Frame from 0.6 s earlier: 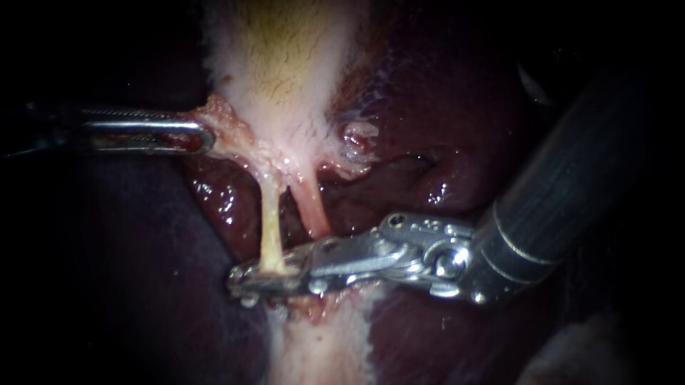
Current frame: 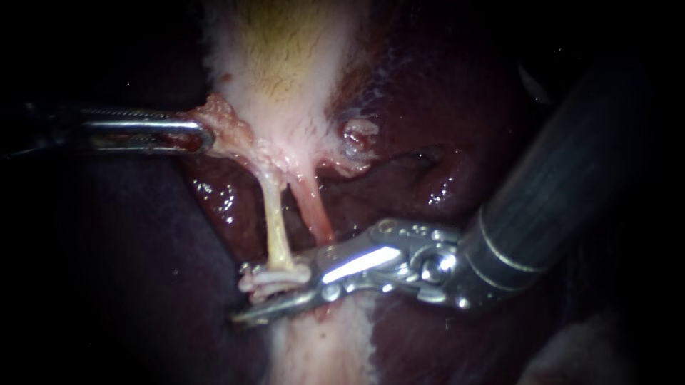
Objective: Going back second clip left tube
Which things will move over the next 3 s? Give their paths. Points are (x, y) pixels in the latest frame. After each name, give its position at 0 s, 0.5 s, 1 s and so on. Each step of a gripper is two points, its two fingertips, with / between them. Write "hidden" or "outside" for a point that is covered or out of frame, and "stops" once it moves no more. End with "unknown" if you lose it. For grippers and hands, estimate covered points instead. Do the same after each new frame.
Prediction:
white surgical clip: (276, 276) (281, 263) (285, 251) (287, 246) (287, 246) (292, 246) (299, 247)
yellowish tube: (276, 227) (278, 220) (281, 214) (281, 212) (280, 212) (287, 213) (296, 214)
left gripper: (210, 132)/(208, 144) (210, 132)/(208, 144) (210, 132)/(208, 144) (209, 132)/(207, 144) (207, 132)/(205, 144) (218, 132)/(216, 144) (234, 132)/(232, 144)
right gripper: (242, 268)/(232, 319) (257, 245)/(250, 300) (272, 221)/(267, 281) (320, 207)/(317, 271) (378, 194)/(378, 262) (404, 183)/(406, 253) (406, 183)/(408, 253)

